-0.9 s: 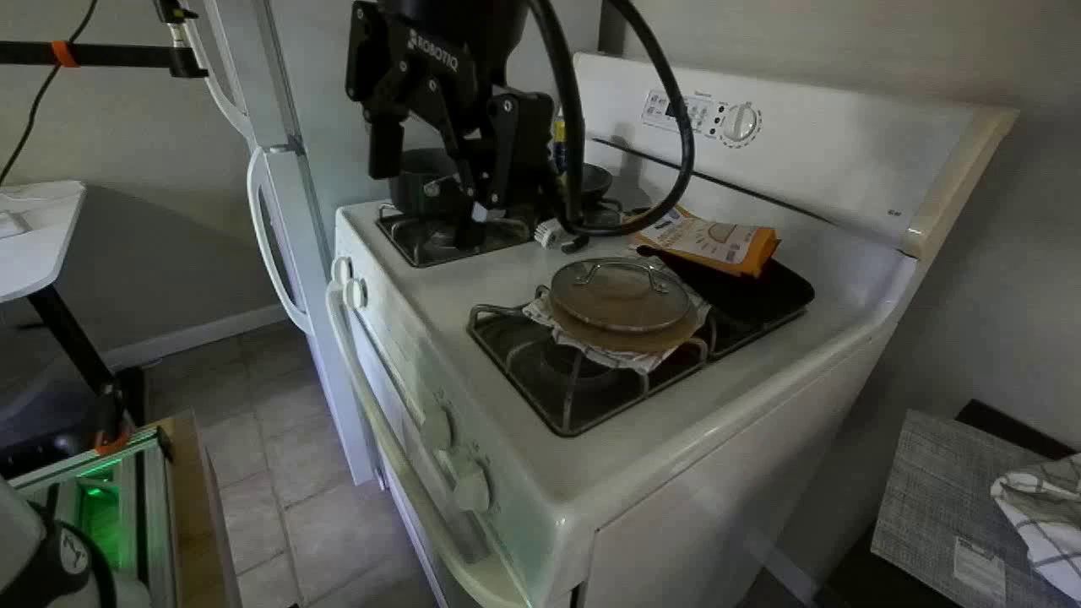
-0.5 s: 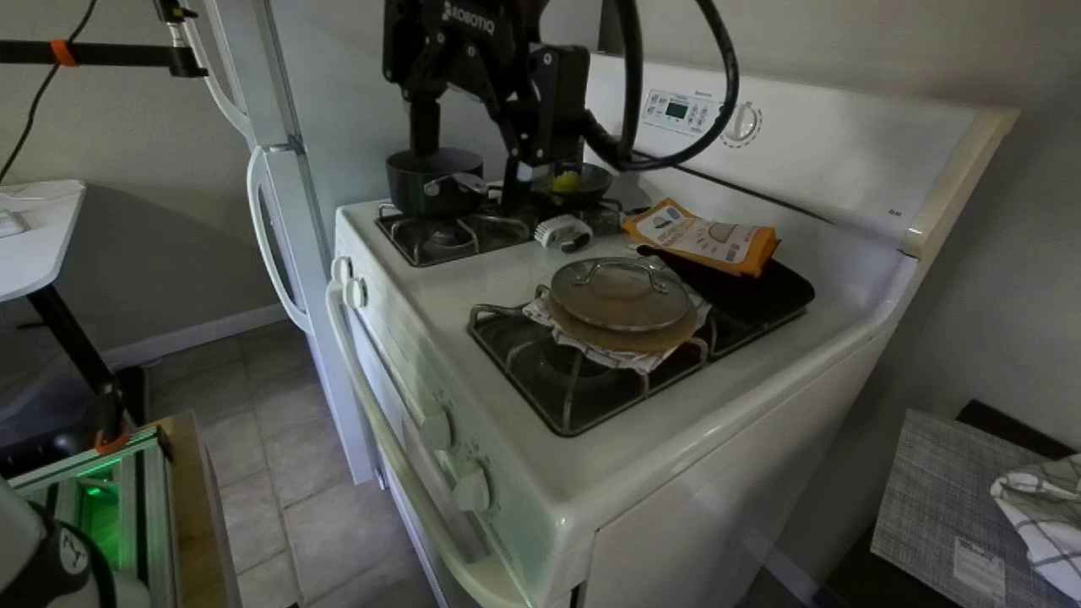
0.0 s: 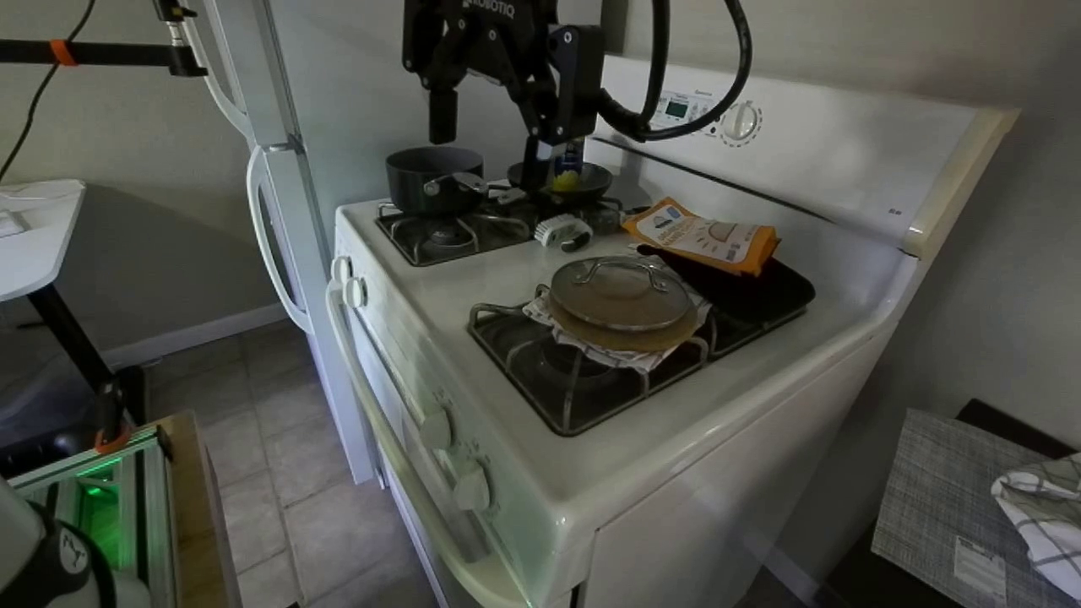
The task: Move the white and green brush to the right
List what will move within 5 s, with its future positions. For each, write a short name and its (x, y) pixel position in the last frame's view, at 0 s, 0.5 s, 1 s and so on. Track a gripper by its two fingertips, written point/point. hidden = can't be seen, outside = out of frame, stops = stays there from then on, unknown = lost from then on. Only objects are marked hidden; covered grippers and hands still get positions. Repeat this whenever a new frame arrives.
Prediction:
white and green brush: (564, 231) (564, 231) (564, 231) (564, 231) (564, 231) (564, 231) (564, 231) (564, 226) (564, 209) (564, 193) (620, 192)
gripper: (532, 191)/(448, 148) (599, 160)/(532, 126) (602, 198)/(551, 169) (609, 198)/(558, 168) (602, 211)/(557, 184) (589, 236)/(571, 225) (588, 243)/(572, 234) (584, 248)/(576, 244) (586, 241)/(578, 237) (577, 208)/(568, 205) (652, 206)/(642, 203)

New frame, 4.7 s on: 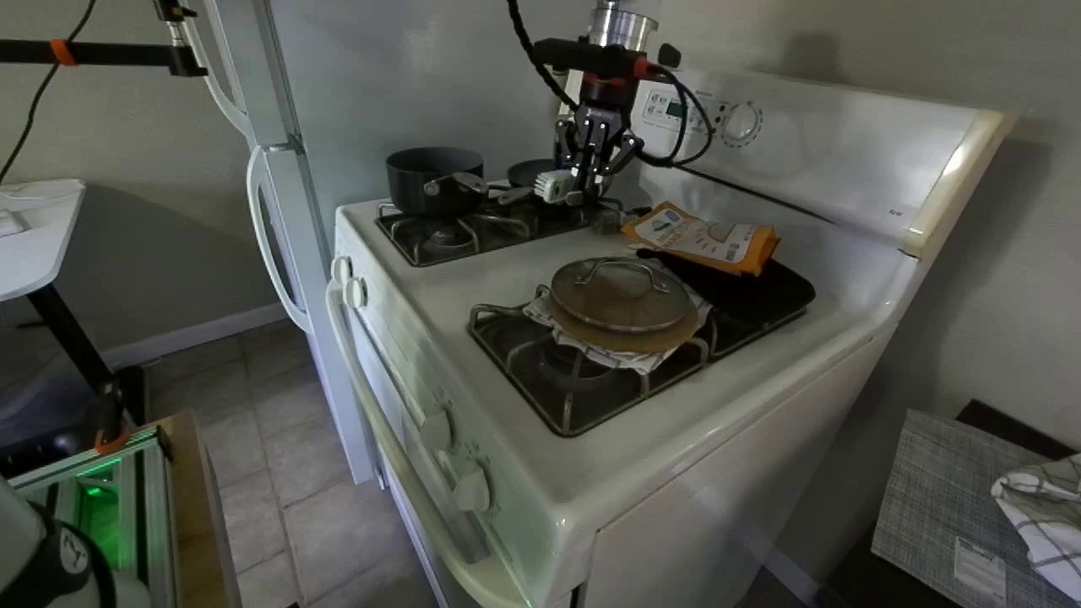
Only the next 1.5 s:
white and green brush: (564, 187) (648, 194) (698, 209) (698, 236)
gripper: (591, 200)/(582, 197) (687, 215)/(677, 211) (726, 208)/(715, 205) (729, 244)/(718, 243)

